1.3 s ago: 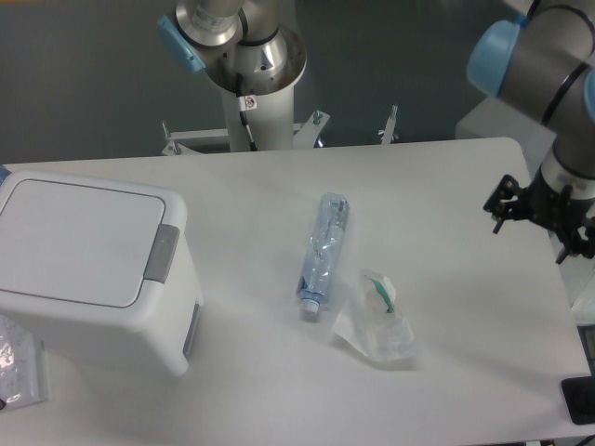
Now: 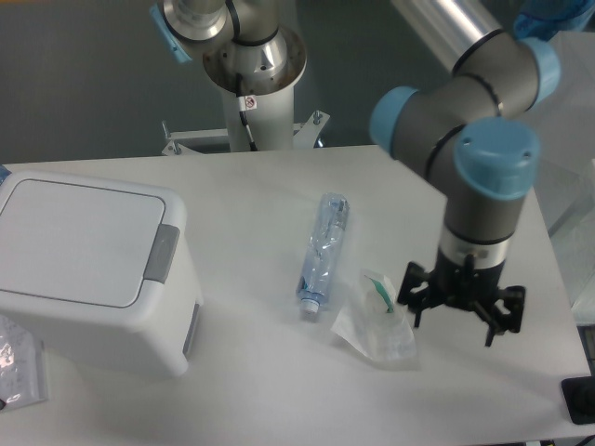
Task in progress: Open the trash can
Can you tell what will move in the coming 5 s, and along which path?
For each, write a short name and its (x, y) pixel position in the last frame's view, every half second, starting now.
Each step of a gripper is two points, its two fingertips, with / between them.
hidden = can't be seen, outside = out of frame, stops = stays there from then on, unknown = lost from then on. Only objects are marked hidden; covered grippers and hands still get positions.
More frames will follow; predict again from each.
gripper: (482, 340)/(418, 323) (399, 375)/(330, 362) (336, 343)/(264, 330) (259, 293)/(189, 281) (244, 267)/(176, 255) (244, 271)/(177, 259) (244, 271)/(176, 259) (296, 282)/(224, 272) (385, 288)/(317, 278) (444, 288)/(380, 276) (483, 261)/(427, 244)

